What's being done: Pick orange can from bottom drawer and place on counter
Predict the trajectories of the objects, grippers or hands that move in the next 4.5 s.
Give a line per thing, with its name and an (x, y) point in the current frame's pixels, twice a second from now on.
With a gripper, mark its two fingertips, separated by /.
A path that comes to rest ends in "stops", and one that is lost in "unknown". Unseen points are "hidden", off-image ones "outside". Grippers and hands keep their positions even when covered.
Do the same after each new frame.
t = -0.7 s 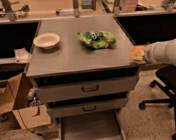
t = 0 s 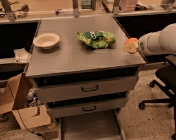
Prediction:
orange fruit: (132, 46) (129, 45) (126, 45) (122, 47) (118, 51) (117, 52) (117, 52) (117, 51) (118, 49) (118, 48)
robot gripper: (124, 49)/(126, 44) (121, 48)/(123, 44) (119, 48)/(121, 43) (114, 49)/(116, 46) (111, 53)/(113, 49) (110, 55)/(112, 51) (110, 55)/(112, 51) (108, 56)/(111, 49) (107, 56)/(110, 47) (106, 57)/(109, 45)

